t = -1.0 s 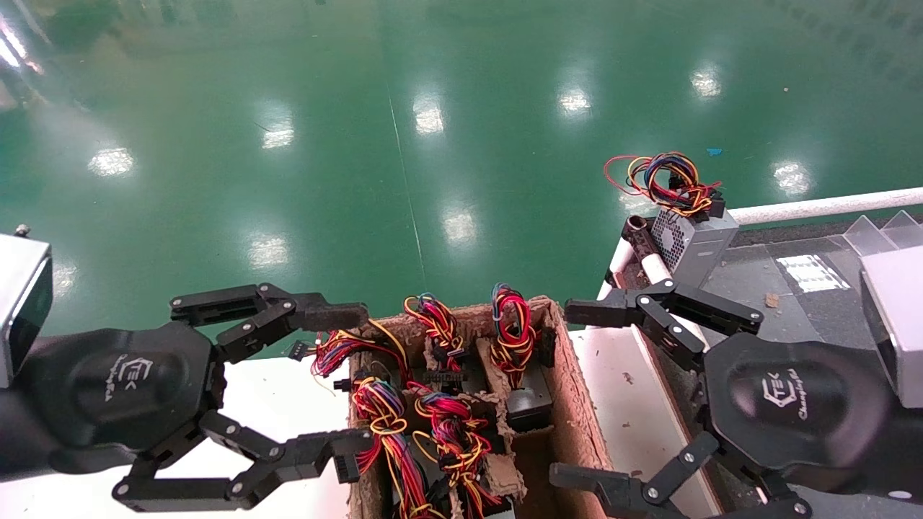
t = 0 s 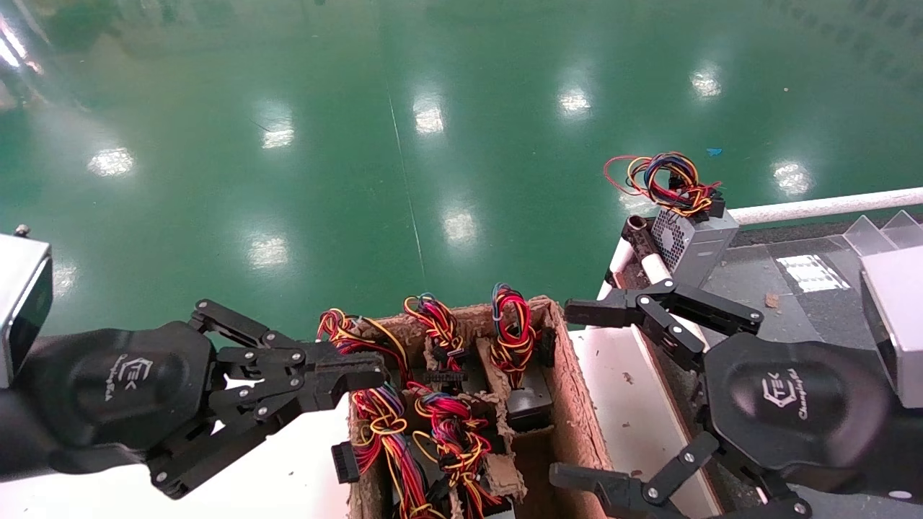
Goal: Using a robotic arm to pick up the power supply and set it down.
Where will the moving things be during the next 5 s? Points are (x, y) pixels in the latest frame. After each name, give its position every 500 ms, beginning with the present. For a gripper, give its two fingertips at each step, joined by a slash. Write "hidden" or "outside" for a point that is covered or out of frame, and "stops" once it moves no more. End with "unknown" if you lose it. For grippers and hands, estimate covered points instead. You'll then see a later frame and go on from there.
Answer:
grey power supply with coloured cables: (524, 373) (524, 373) (524, 373) (524, 373) (524, 373) (524, 373) (524, 373) (553, 322) (602, 236) (651, 150) (806, 82)
robot's left gripper: (383, 383)/(383, 363) (384, 377)/(384, 369) (382, 392)/(382, 355) (371, 428)/(372, 326) (355, 457)/(359, 308) (350, 465)/(355, 304) stops
robot's right gripper: (556, 472)/(564, 342) (556, 472)/(564, 342) (555, 470)/(563, 341) (538, 427)/(556, 332) (522, 355)/(551, 300) (506, 328)/(533, 287) (504, 319)/(521, 296) (509, 313)/(515, 306) (525, 251)/(528, 248) (653, 41)/(657, 38) outside

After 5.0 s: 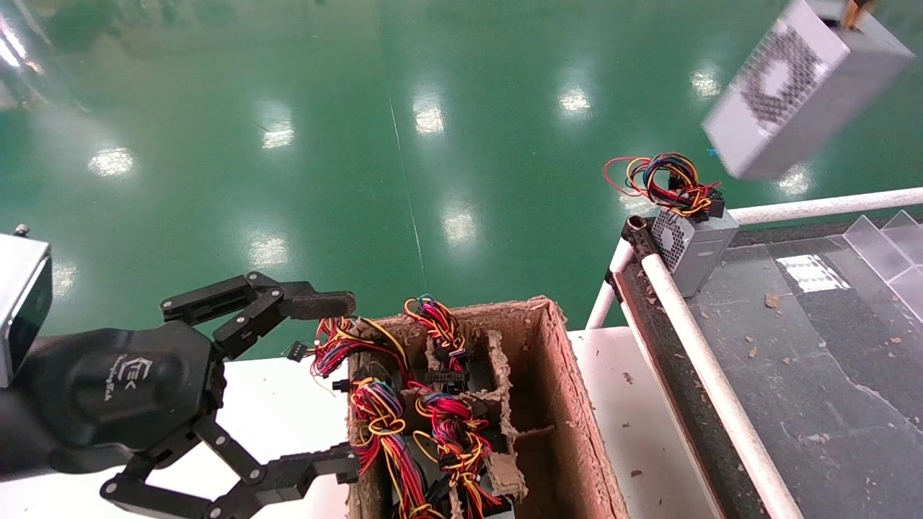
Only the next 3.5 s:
grey power supply with coloured cables: (806, 82) (841, 185) (763, 225) (747, 210) (738, 215) stops
robot's right gripper: outside (891, 64)/(896, 62) (801, 113)/(804, 110) (768, 108)/(771, 106) (753, 129)/(764, 121) (725, 139)/(758, 116) (663, 187)/(705, 145) (611, 253)/(647, 192)

